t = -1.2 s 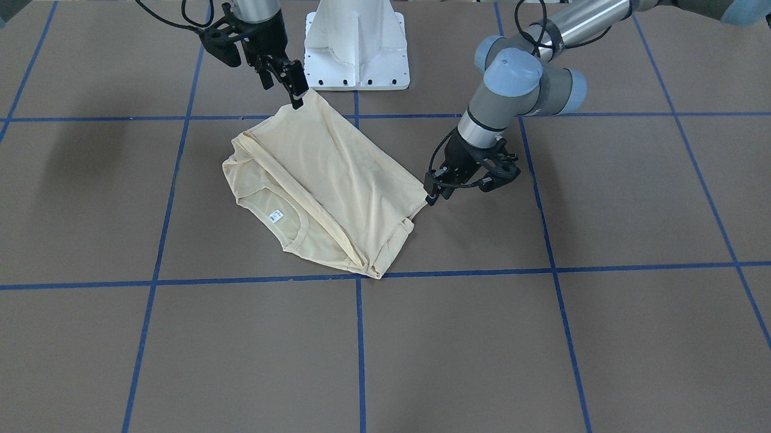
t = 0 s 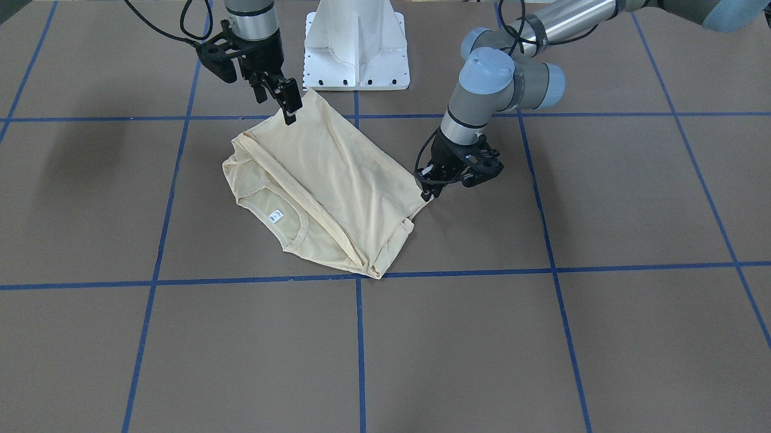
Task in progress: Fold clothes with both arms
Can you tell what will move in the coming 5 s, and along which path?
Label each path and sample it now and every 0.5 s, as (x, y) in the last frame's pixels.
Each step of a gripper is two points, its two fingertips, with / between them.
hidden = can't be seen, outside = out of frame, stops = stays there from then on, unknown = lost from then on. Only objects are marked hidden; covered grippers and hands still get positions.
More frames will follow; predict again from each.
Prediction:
cream T-shirt: (323, 188) (330, 192) (336, 196) (343, 199) (362, 221) (368, 229) (372, 236) stops
robot's left gripper: (433, 196)/(423, 200) (434, 197)/(423, 201) (429, 199)/(429, 199) (447, 225)/(446, 225) (448, 304)/(446, 304) (452, 315)/(428, 317) (499, 262)/(475, 260) (533, 237)/(509, 235) (540, 236)/(515, 234) stops
robot's right gripper: (291, 123)/(264, 104) (290, 125)/(264, 105) (291, 126)/(265, 106) (287, 132)/(261, 111) (281, 144)/(255, 123) (306, 150)/(278, 130) (332, 133)/(293, 127) (348, 134)/(325, 140) (354, 141)/(344, 146) (353, 139)/(340, 145) (350, 138)/(336, 144)

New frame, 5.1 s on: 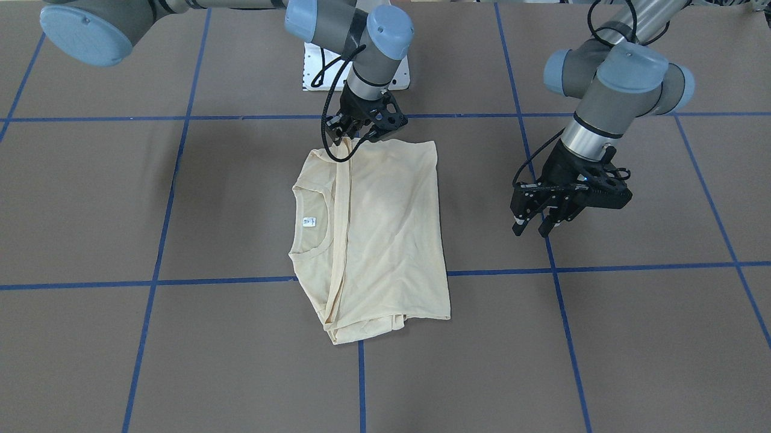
robot's left gripper: (540, 236)/(516, 234) (539, 235)/(514, 233) (538, 234)/(513, 232) (538, 234)/(513, 233) (538, 234)/(513, 233) (538, 234)/(513, 233) (536, 233)/(512, 231) (536, 232)/(512, 231) (536, 231)/(511, 230) (536, 230)/(511, 229) (486, 197)/(467, 199)
robot's right gripper: (349, 137)/(336, 143) (337, 138)/(336, 138) (300, 130)/(299, 130) (311, 137)/(299, 138) (323, 142)/(295, 136) (315, 156)/(296, 140) (312, 164)/(300, 147) (311, 167)/(299, 150) (310, 166)/(302, 154) (312, 159)/(312, 158) (312, 152)/(311, 151)

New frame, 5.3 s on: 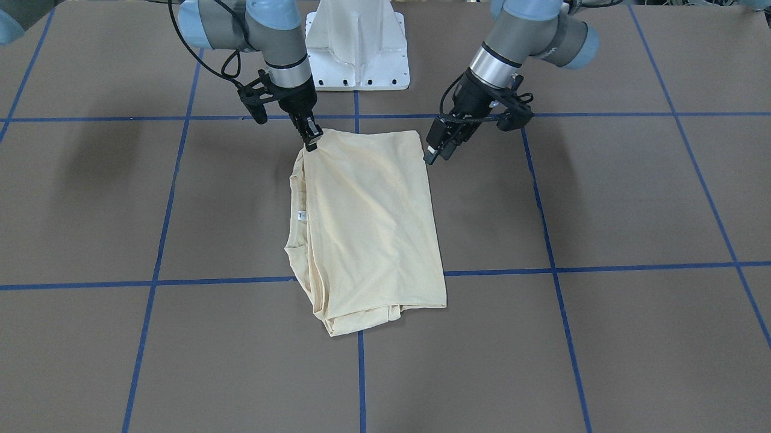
cream T-shirt: (366, 230) (366, 229) (366, 229) (365, 222) (363, 214) (361, 206) (362, 206) (363, 207) (365, 221) (368, 235) (369, 241)
robot's left gripper: (444, 162)/(429, 166) (426, 140)/(417, 148) (423, 132)/(413, 142) (419, 133)/(411, 141) (411, 137)/(411, 137) (411, 107)/(411, 108) (409, 78)/(409, 78) (416, 141)/(416, 141) (438, 202)/(437, 203) (451, 258)/(450, 259) (493, 306)/(479, 316)
robot's right gripper: (312, 150)/(311, 149) (312, 149)/(311, 148) (313, 148)/(313, 147) (312, 148)/(312, 147) (313, 147)/(312, 146) (308, 129)/(308, 128) (306, 114)/(306, 113) (306, 182)/(305, 181) (323, 232)/(323, 231) (321, 272)/(320, 269) (304, 345)/(287, 309)

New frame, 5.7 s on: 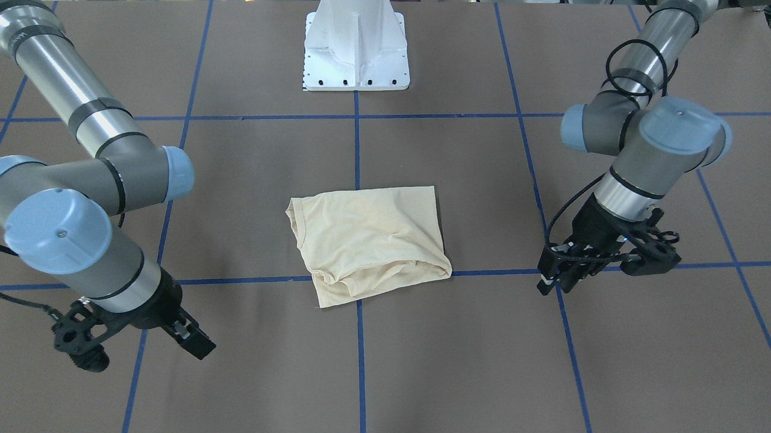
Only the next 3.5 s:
robot's left gripper: (559, 292)/(539, 294) (717, 266)/(690, 259) outside outside outside stops
robot's right gripper: (213, 349)/(182, 315) (41, 337)/outside outside outside outside outside outside outside

